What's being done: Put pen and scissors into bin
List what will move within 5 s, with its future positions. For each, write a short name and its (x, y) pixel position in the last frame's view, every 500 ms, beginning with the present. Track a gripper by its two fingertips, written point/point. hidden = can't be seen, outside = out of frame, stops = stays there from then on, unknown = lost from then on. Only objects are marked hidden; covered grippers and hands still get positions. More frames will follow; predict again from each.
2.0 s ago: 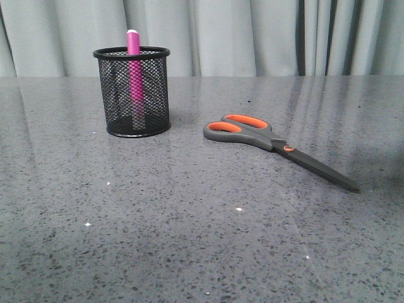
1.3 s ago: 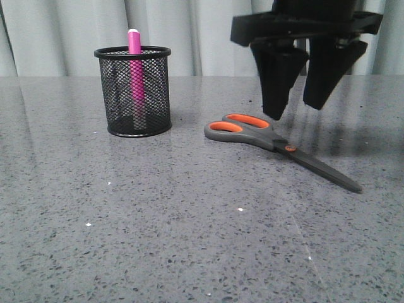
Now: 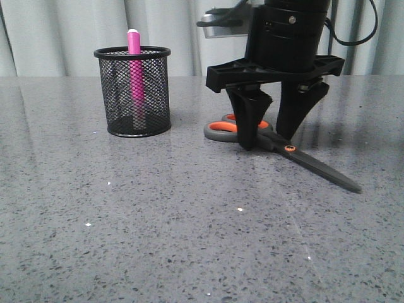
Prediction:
grey and orange scissors: (273, 143) (265, 140) (260, 91) hidden (130, 1) (136, 12) (142, 22) (136, 37) (123, 48) (121, 49) (118, 52)
pink pen: (136, 80) (136, 80) (136, 80) (136, 80) (136, 80) (135, 80) (134, 80) (132, 80) (114, 80) stops
black robot gripper: (247, 148)/(284, 138) (252, 145)/(273, 138) (249, 91)/(270, 90) outside outside outside (136, 18)/(145, 15) (131, 31)/(140, 28) (116, 38)/(126, 34) (112, 39)/(126, 34) (109, 39)/(129, 34)

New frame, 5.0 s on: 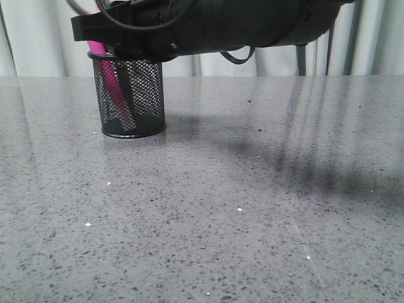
black robot gripper: (109, 39)/(129, 34) (107, 39)/(130, 34) (116, 13)/(139, 8) outside outside outside outside outside outside outside outside

